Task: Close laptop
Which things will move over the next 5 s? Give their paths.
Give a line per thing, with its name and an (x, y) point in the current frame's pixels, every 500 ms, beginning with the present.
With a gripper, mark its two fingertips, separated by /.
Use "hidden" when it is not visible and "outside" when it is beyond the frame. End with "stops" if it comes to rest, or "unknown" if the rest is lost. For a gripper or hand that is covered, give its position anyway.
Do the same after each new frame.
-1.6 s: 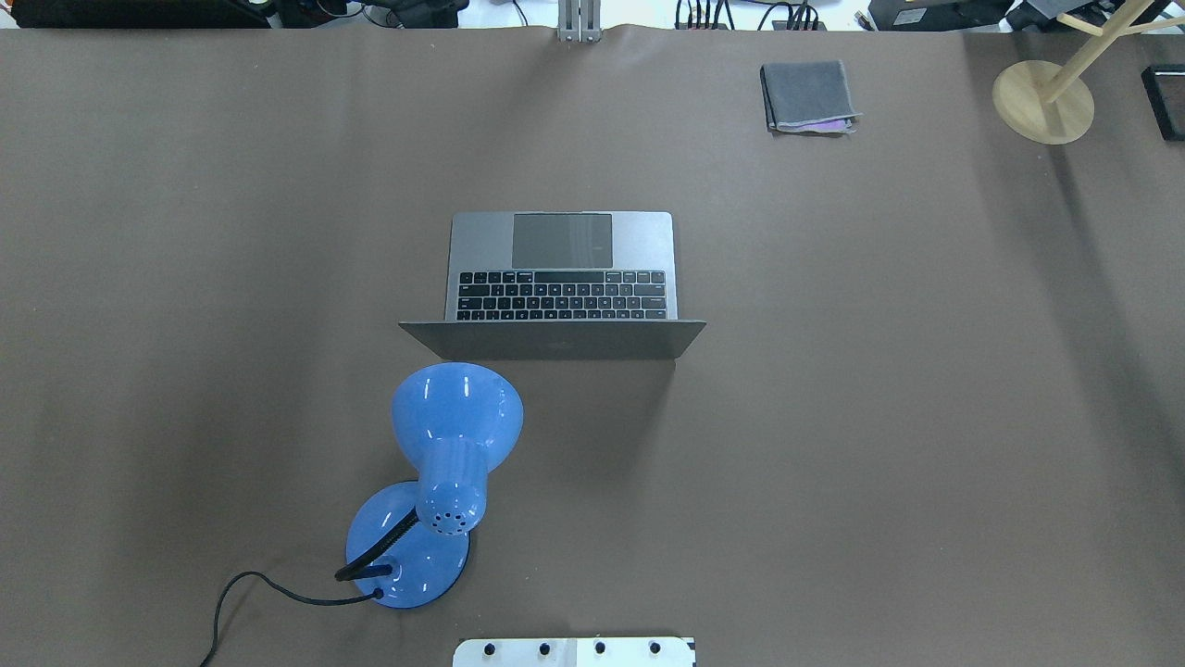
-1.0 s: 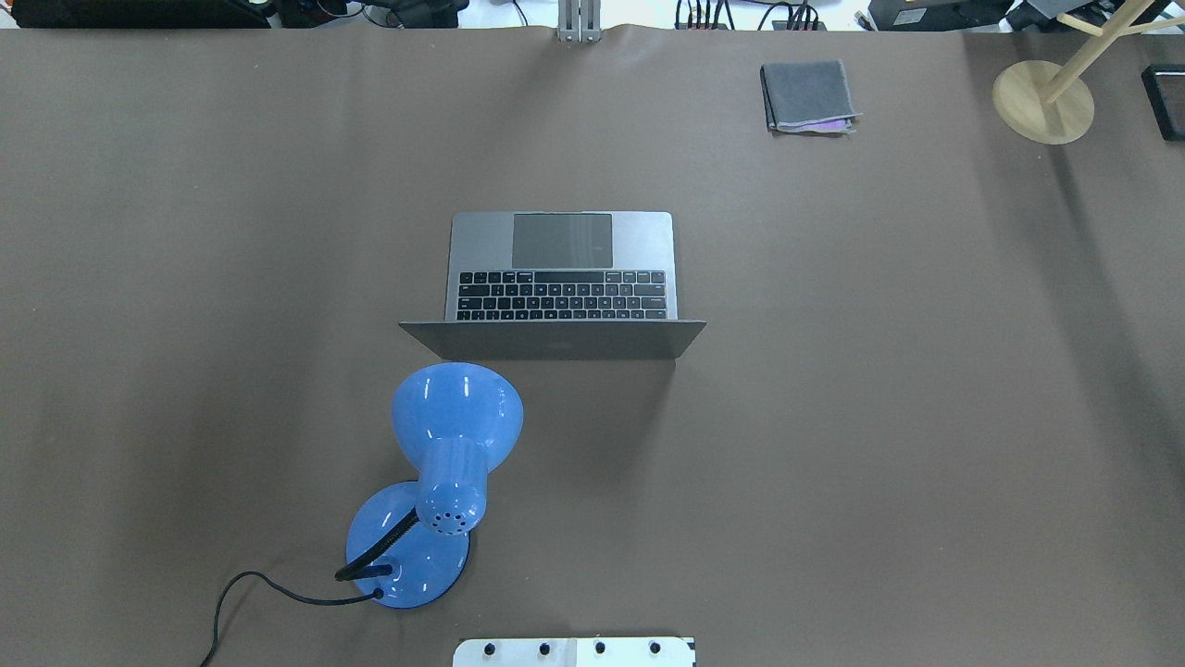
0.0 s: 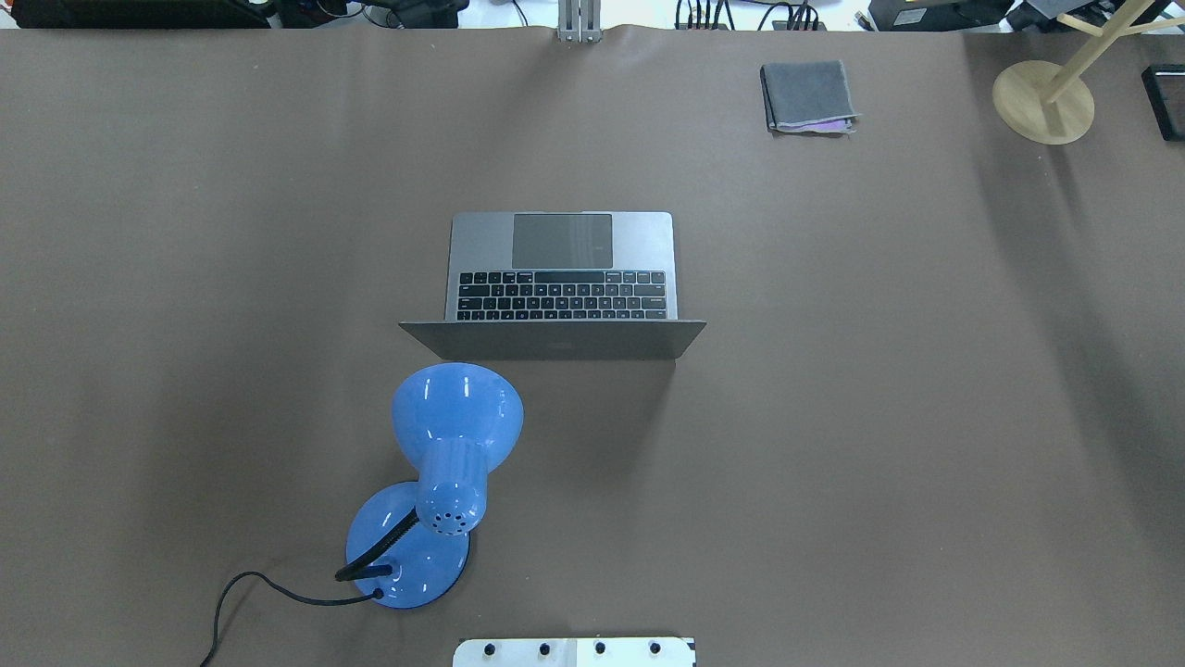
robot's left gripper: outside outside outside/(35, 128) (142, 175)/(205, 148) (242, 213)/(294, 188) (306, 270)/(306, 270) (368, 361)/(368, 361) (396, 405)/(396, 405) (425, 427)/(425, 427) (448, 431)/(448, 431) (469, 422)/(469, 422)
robot's right gripper: outside (1091, 138)/(1161, 144) (985, 145)/(1042, 158) (862, 214)/(917, 231) (788, 283)/(821, 295) (786, 359)/(786, 359) (763, 407)/(763, 407) (744, 438)/(744, 438) (720, 442)/(720, 442) (668, 416)/(668, 416) (649, 392)/(649, 392)

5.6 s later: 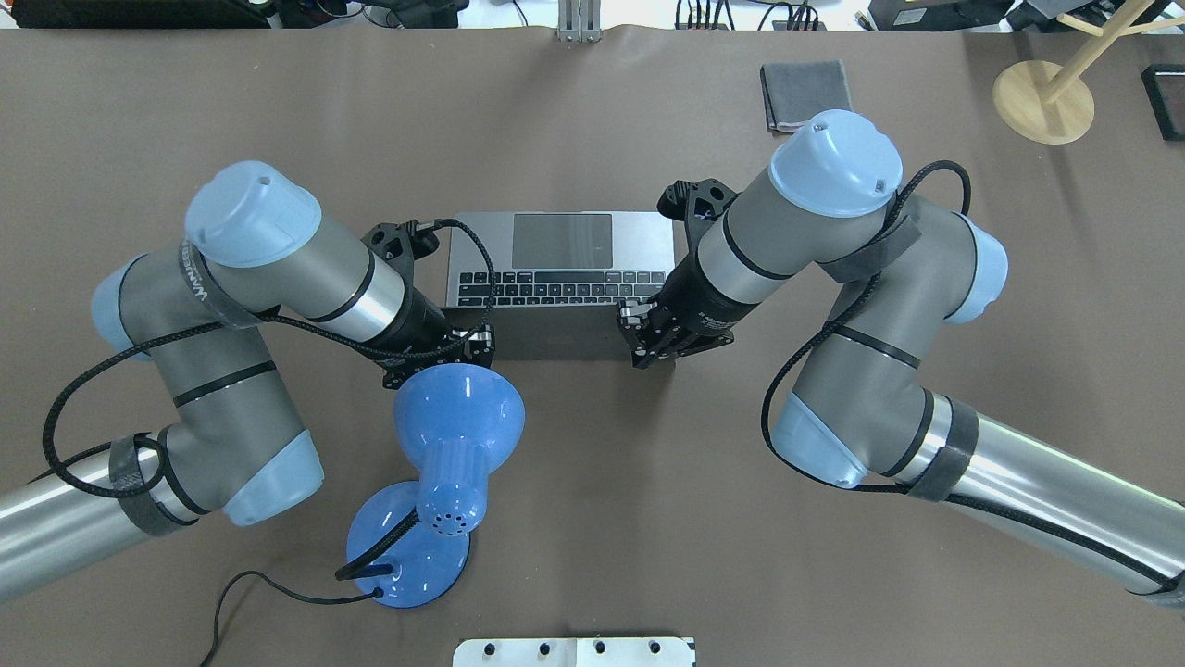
robot's left gripper: (484, 394)/(484, 394) (476, 338)/(476, 338) (495, 313)/(495, 313) (478, 272)/(478, 272) (478, 243)/(478, 243) (485, 241)/(485, 241) (484, 246)/(484, 246) (487, 248)/(487, 248) (492, 241)/(493, 241) (450, 224)/(469, 218) (301, 173)/(373, 153)
robot's right gripper: (638, 361)/(638, 361) (632, 323)/(632, 323) (634, 279)/(634, 279) (621, 258)/(621, 258) (620, 246)/(620, 246) (618, 238)/(618, 238) (620, 235)/(620, 235) (617, 236)/(617, 236) (612, 219)/(613, 219) (637, 183)/(665, 191) (779, 129)/(849, 144)

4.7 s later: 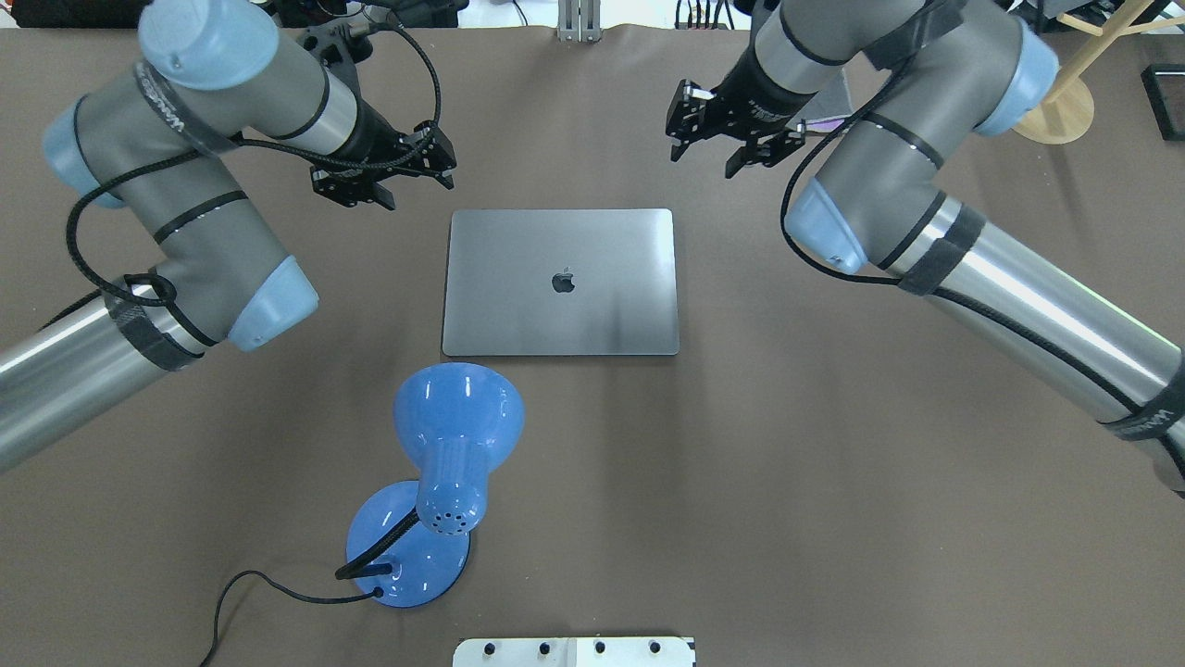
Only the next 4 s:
robot's left gripper: (397, 202)/(445, 185) (218, 163)/(294, 149) outside/(78, 161) outside outside outside outside stops
robot's right gripper: (679, 157)/(723, 171) (864, 134)/(939, 144) (979, 155)/(1055, 157) (1025, 158)/(1101, 158) (1167, 206)/outside outside outside stops

